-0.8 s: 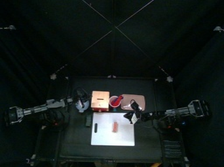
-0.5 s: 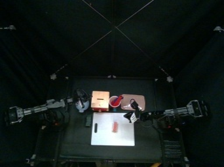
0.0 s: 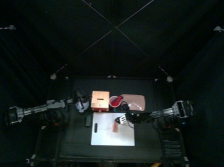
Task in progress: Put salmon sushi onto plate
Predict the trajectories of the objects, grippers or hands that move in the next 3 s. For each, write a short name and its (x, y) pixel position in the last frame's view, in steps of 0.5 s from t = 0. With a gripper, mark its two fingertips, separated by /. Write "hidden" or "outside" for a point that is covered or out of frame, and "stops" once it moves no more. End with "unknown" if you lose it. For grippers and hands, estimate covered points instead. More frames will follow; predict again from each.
robot's left gripper: (92, 95)/(93, 100) (93, 98)/(94, 103) (93, 101)/(94, 106) (92, 101)/(93, 106) (92, 102)/(93, 107) stops
robot's right gripper: (115, 122)/(120, 119) (112, 127)/(119, 127) (110, 128)/(117, 127) (111, 127)/(117, 126) (124, 113)/(130, 112) (129, 102)/(134, 102) (126, 104)/(133, 103)

